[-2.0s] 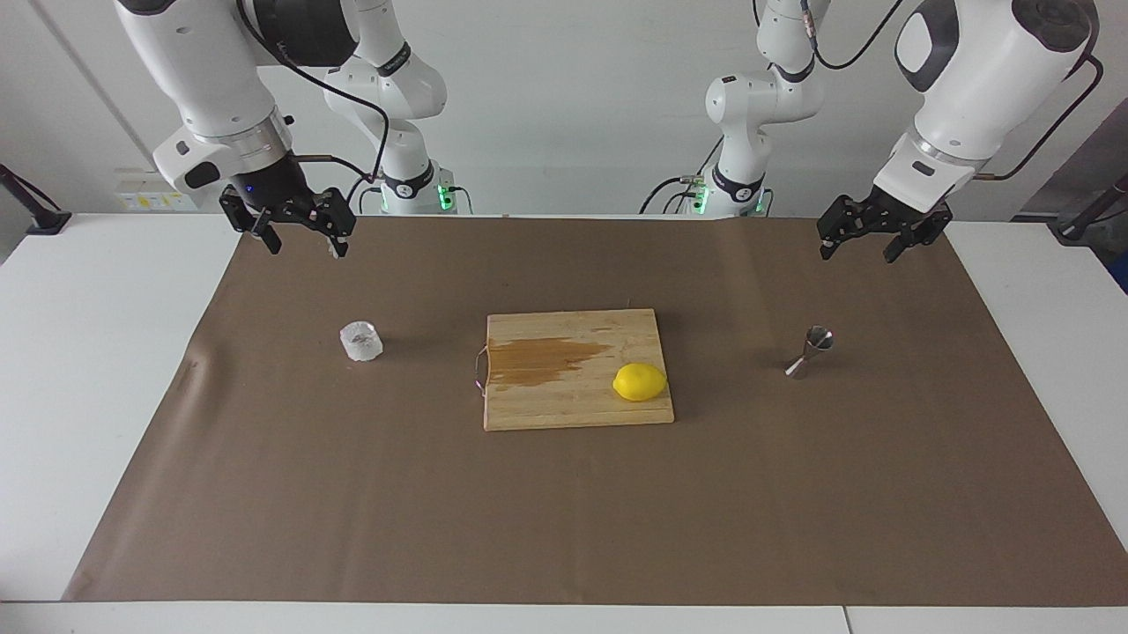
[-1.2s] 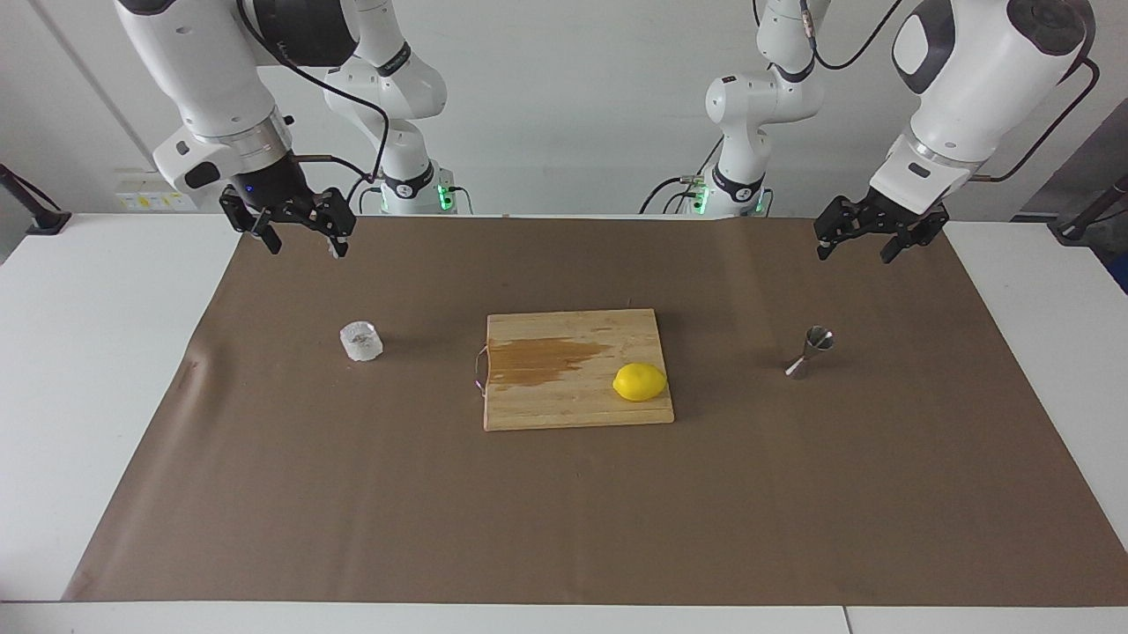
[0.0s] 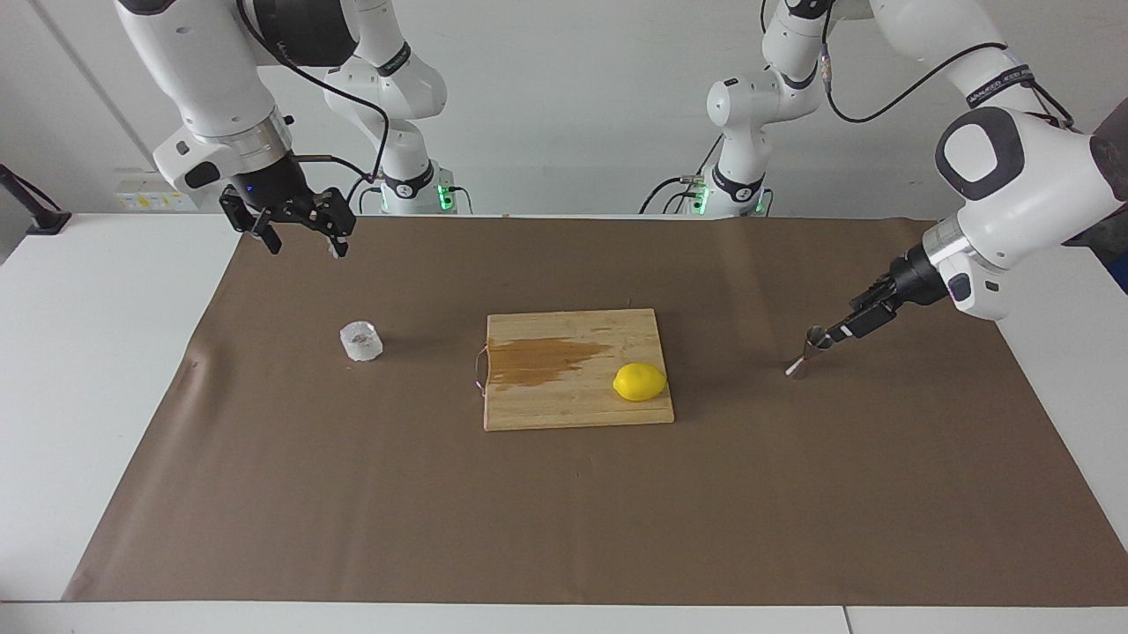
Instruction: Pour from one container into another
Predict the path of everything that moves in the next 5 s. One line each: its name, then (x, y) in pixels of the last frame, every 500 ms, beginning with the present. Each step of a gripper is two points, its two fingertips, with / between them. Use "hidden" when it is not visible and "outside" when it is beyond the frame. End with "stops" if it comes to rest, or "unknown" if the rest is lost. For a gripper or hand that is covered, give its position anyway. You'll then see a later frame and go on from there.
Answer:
metal jigger: (809, 352) (809, 352) (809, 352) (809, 352) (809, 352) (809, 352) (809, 352) (809, 352) (808, 353) (793, 352) (745, 345)
robot's left gripper: (838, 335)/(856, 308) (844, 346)/(829, 306) (844, 349)/(813, 309) (861, 353)/(823, 315) (848, 357)/(810, 321) (838, 362)/(801, 327) (840, 362)/(803, 326) (840, 361)/(805, 329) (829, 357)/(808, 339) (823, 358)/(803, 338) (776, 347)/(757, 324)

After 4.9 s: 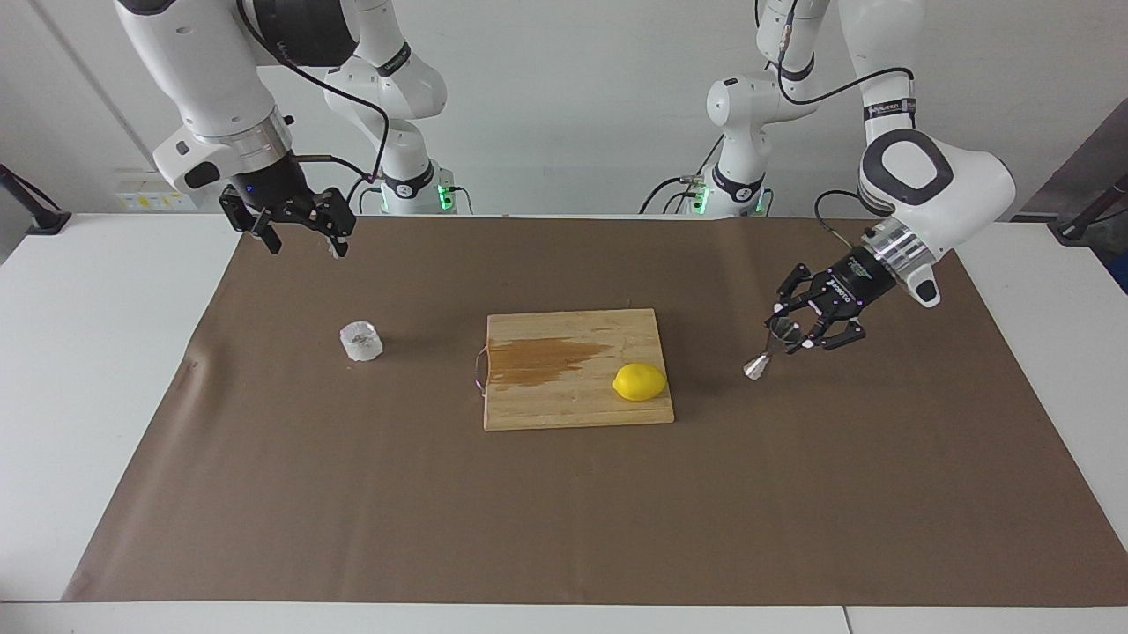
metal jigger: (769, 349) (678, 333) (574, 325) (526, 332) (515, 334) stops
robot's left gripper: (799, 352)/(780, 330) (699, 332)/(680, 307) (581, 325)/(565, 303) (531, 337)/(518, 317) (515, 336)/(504, 317) (516, 339)/(504, 319) (521, 333)/(503, 298) (557, 325)/(549, 289) (617, 351)/(626, 320) (705, 370)/(725, 344) (763, 363)/(803, 349)
robot's right gripper: (279, 248)/(341, 251) (279, 248)/(341, 251) (279, 248)/(341, 251) (279, 248)/(341, 251) (279, 248)/(341, 251) (279, 248)/(341, 251) (279, 248)/(341, 251) (288, 249)/(351, 247) (299, 279)/(358, 256) (319, 295)/(359, 258) (336, 325)/(355, 284)

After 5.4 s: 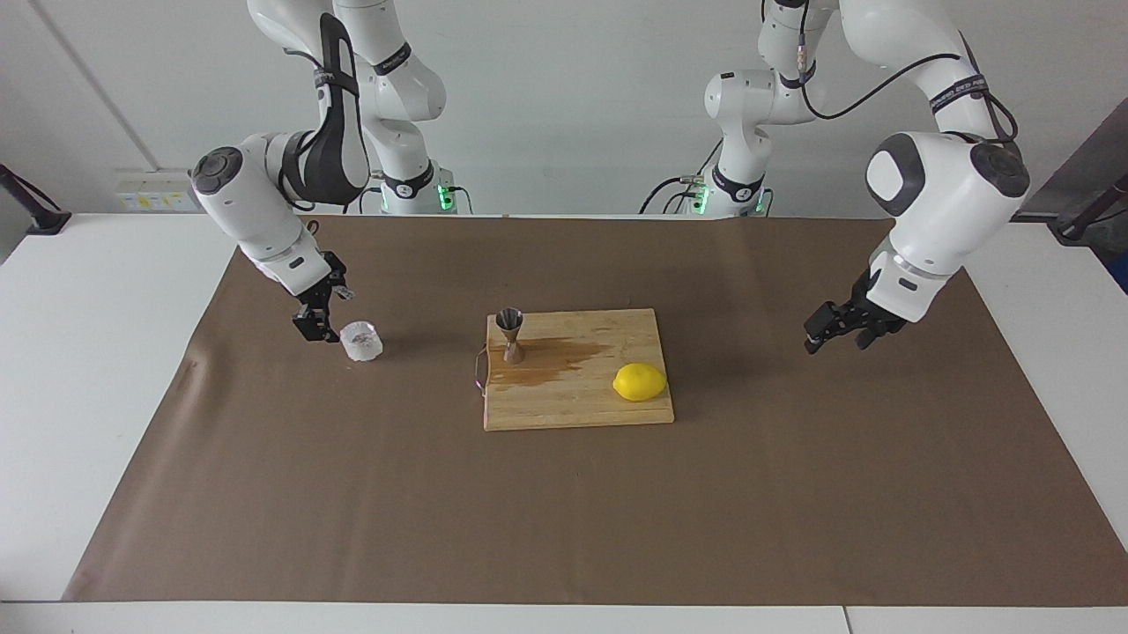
small translucent cup: (361, 342) (361, 342) (361, 342) (365, 345) (412, 343) (444, 338) (465, 334) (481, 333) (473, 323) (470, 316) (472, 312)
robot's left gripper: (809, 351)/(855, 345) (866, 323)/(918, 324) (868, 250)/(930, 254) (855, 237)/(917, 242) (850, 237)/(911, 240) (831, 237)/(892, 240) (839, 236)/(900, 238) (840, 226)/(901, 229) stops
robot's right gripper: (335, 339)/(348, 299) (351, 363)/(360, 325) (359, 365)/(366, 331) (364, 361)/(370, 340) (410, 359)/(416, 337) (441, 355)/(447, 333) (471, 347)/(474, 327) (481, 348)/(480, 328) (475, 336)/(470, 317) (474, 331)/(467, 313) (482, 326)/(471, 307)

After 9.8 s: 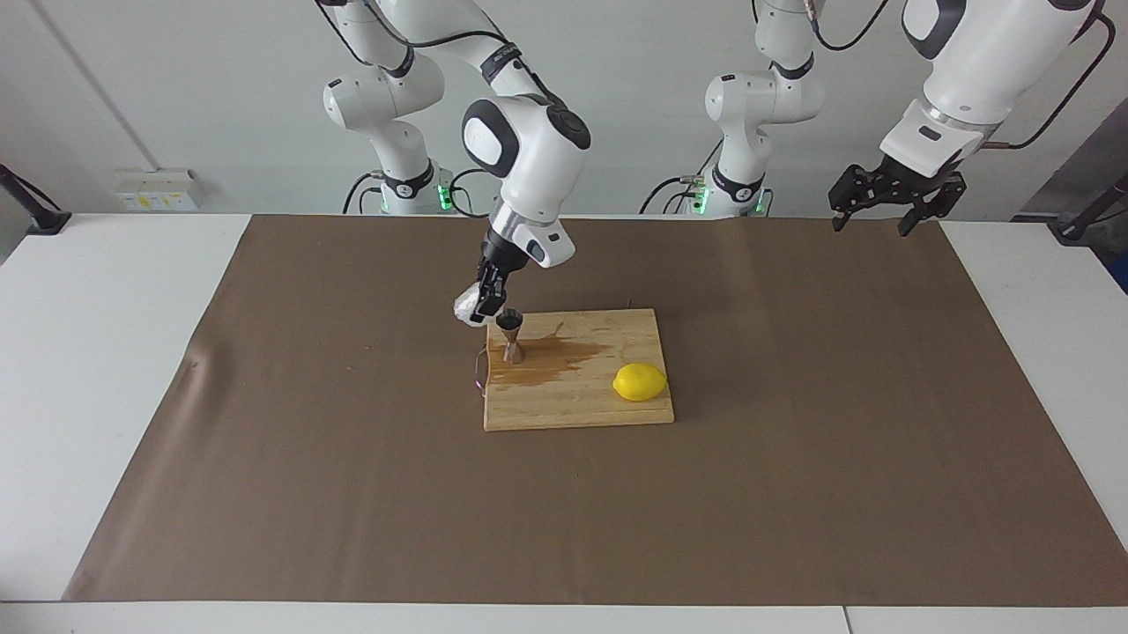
small translucent cup: (476, 305) (444, 313) (411, 321) (377, 332) (358, 339) stops
robot's right gripper: (475, 320)/(475, 300) (440, 329)/(445, 307) (400, 338)/(406, 313) (362, 350)/(366, 327) (358, 354)/(362, 333) (360, 356)/(364, 331) (355, 352)/(365, 313) (342, 327)/(363, 285) (333, 315)/(378, 277) (321, 290)/(385, 267) (302, 249)/(369, 244)

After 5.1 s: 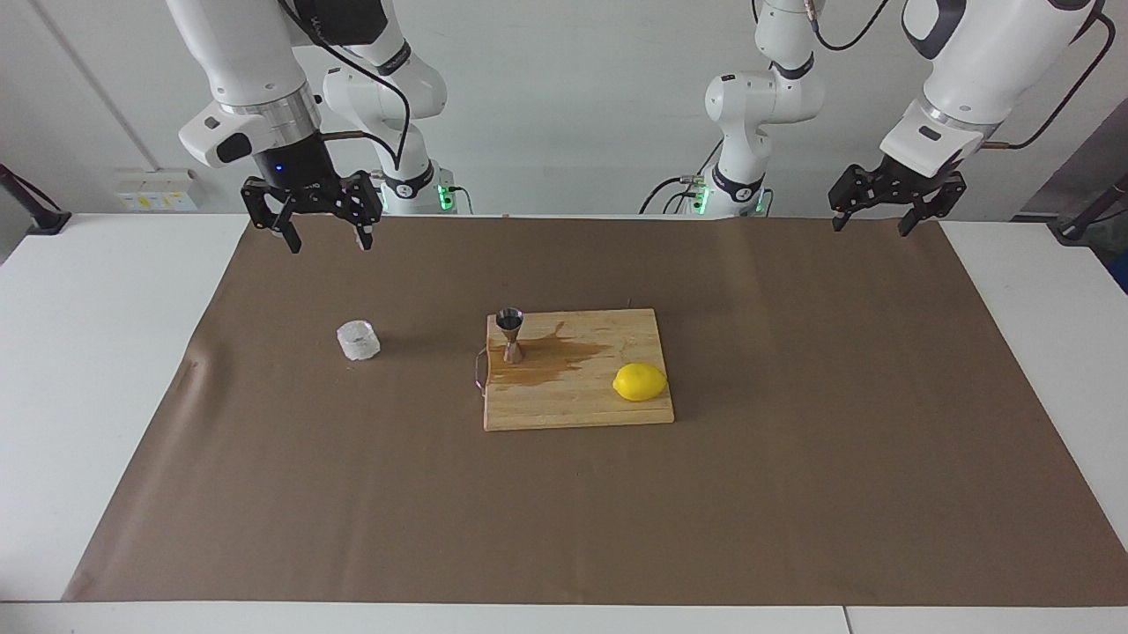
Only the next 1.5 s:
robot's right gripper: (300, 248)/(366, 244) (288, 246)/(352, 247) (274, 242)/(340, 246) (273, 241)/(338, 244)

